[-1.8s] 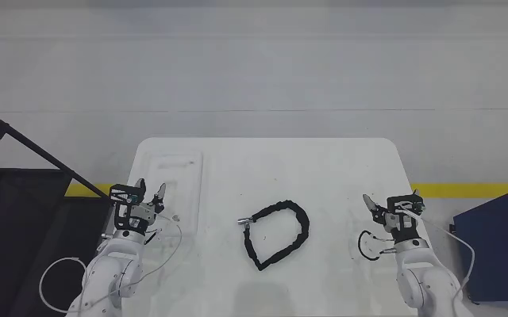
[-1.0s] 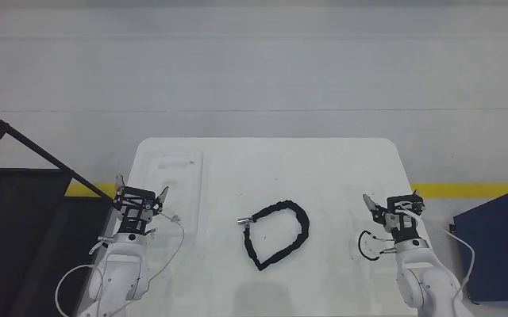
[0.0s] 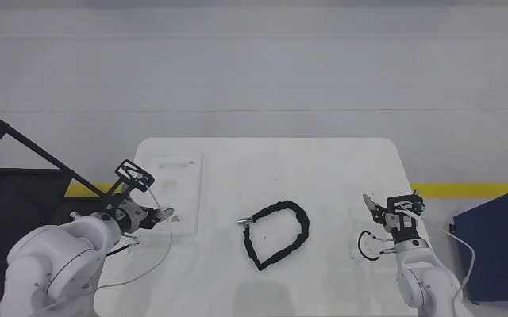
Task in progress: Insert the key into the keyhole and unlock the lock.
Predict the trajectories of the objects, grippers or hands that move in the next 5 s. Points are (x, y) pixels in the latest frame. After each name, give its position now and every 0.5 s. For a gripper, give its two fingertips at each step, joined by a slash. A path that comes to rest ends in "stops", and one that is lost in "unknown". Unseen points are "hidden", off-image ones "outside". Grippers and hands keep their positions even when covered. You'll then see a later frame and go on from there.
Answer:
robot's left gripper: (130, 184)/(175, 214) (145, 192)/(183, 221) (155, 197)/(191, 222) (159, 205)/(192, 229) (168, 216)/(186, 229) (162, 209)/(187, 229) (157, 206)/(190, 231) (161, 212)/(194, 234) (163, 213)/(195, 235) (168, 220)/(183, 231) (172, 221)/(185, 229)

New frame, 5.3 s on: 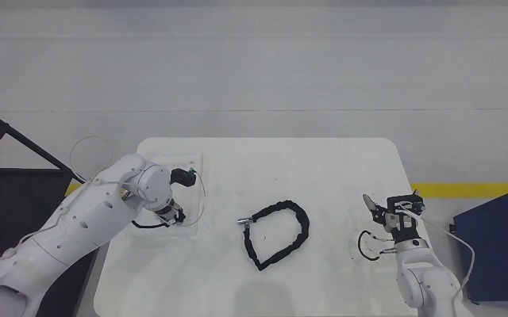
small silver key: hidden hidden hidden (173, 201) (182, 209) (197, 222) (212, 236) (201, 216) (197, 212) stops
robot's left gripper: (173, 220)/(184, 226) (177, 220)/(180, 222) (174, 217)/(174, 218) (167, 203)/(168, 203) (200, 212)/(200, 212) (212, 214)/(212, 215) (208, 237)/(208, 237) (194, 215)/(194, 215) stops
robot's right gripper: (362, 195)/(413, 189) (362, 195)/(413, 189) (362, 195)/(413, 189) (362, 195)/(413, 189) (362, 195)/(413, 189) (362, 195)/(413, 189) (362, 195)/(413, 189) (359, 194)/(410, 186) (293, 214)/(317, 175) (268, 225)/(285, 185) (271, 223)/(292, 179)

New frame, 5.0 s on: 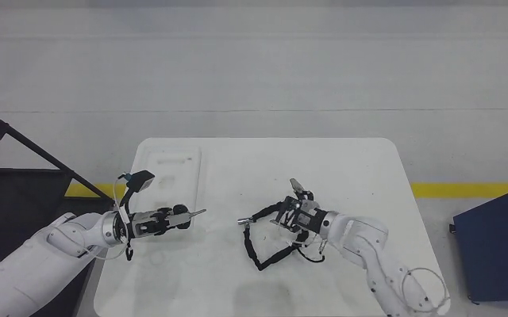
black chain lock with silver cylinder: (275, 234) (275, 234) (275, 234) (275, 234) (275, 234) (275, 234) (275, 234) (275, 228) (279, 231) (283, 233) (280, 243)
robot's right gripper: (271, 223)/(292, 179) (268, 233)/(271, 184) (269, 226)/(270, 182) (272, 210)/(273, 195) (267, 217)/(267, 201) (265, 220)/(265, 205) (264, 219)/(263, 208) (263, 206)/(263, 203) (262, 191)/(262, 189) (291, 208)/(291, 205) (267, 239)/(266, 235)

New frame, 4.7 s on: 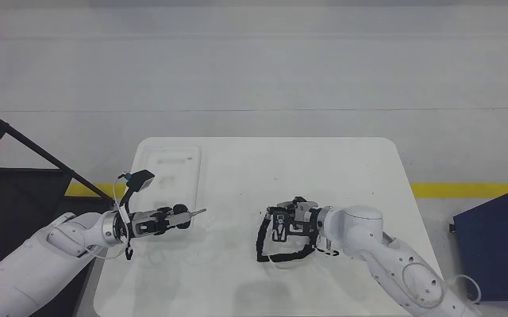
black chain lock with silver cylinder: (284, 234) (278, 250) (273, 262) (274, 261) (269, 261) (268, 254) (272, 246) stops
robot's right gripper: (281, 209)/(281, 206) (259, 256)/(258, 252) (276, 238)/(275, 234) (276, 241)/(275, 236) (260, 239)/(260, 235) (241, 225)/(242, 222) (260, 214)/(260, 212) (265, 230)/(271, 199) (265, 232)/(272, 190) (261, 228)/(264, 204) (261, 225)/(262, 209)

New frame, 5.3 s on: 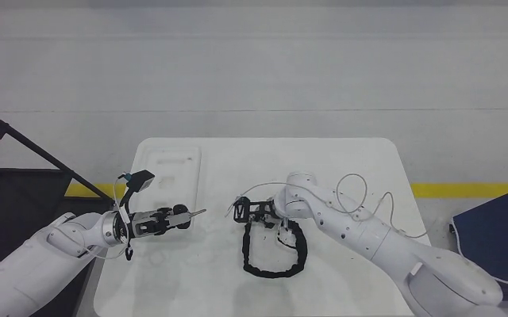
small silver key: (197, 212) (197, 212) (197, 212) (197, 212) (197, 212) (197, 212) (201, 215) (220, 227) (231, 237) (231, 237) (234, 230)
black chain lock with silver cylinder: (274, 244) (266, 243) (260, 240) (254, 237) (248, 235) (267, 238) (282, 240) (282, 242) (279, 241) (270, 237) (274, 234)
robot's left gripper: (192, 216)/(192, 216) (192, 216)/(192, 216) (192, 216)/(192, 216) (192, 216)/(192, 216) (192, 216)/(192, 216) (192, 216)/(192, 216) (192, 216)/(192, 216) (218, 233)/(218, 233) (226, 238)/(226, 238) (226, 238)/(226, 238) (228, 230)/(228, 230)
robot's right gripper: (260, 218)/(260, 217) (244, 218)/(244, 217) (242, 211)/(242, 210) (246, 212)/(246, 211) (247, 211)/(247, 210) (272, 209)/(272, 209) (284, 219)/(284, 218) (284, 219)/(284, 218) (282, 221)/(282, 220) (271, 209)/(270, 209) (273, 213)/(273, 213)

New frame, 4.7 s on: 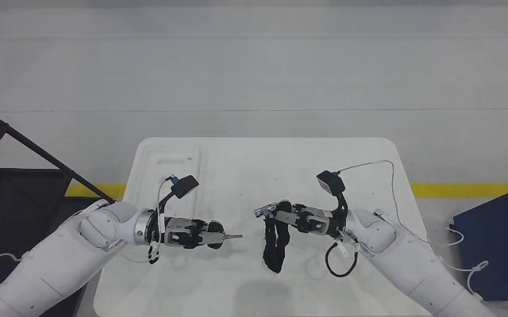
small silver key: (231, 237) (237, 225) (239, 223) (242, 221) (244, 218) (247, 216) (250, 215) (253, 212) (256, 208) (258, 210) (259, 212)
robot's left gripper: (226, 238)/(226, 238) (232, 227)/(231, 227) (234, 226)/(234, 226) (236, 222)/(236, 223) (239, 219)/(239, 220) (241, 219)/(241, 219) (245, 219)/(245, 219) (249, 216)/(249, 217) (252, 208)/(252, 208) (256, 212)/(256, 212) (258, 215)/(258, 216)

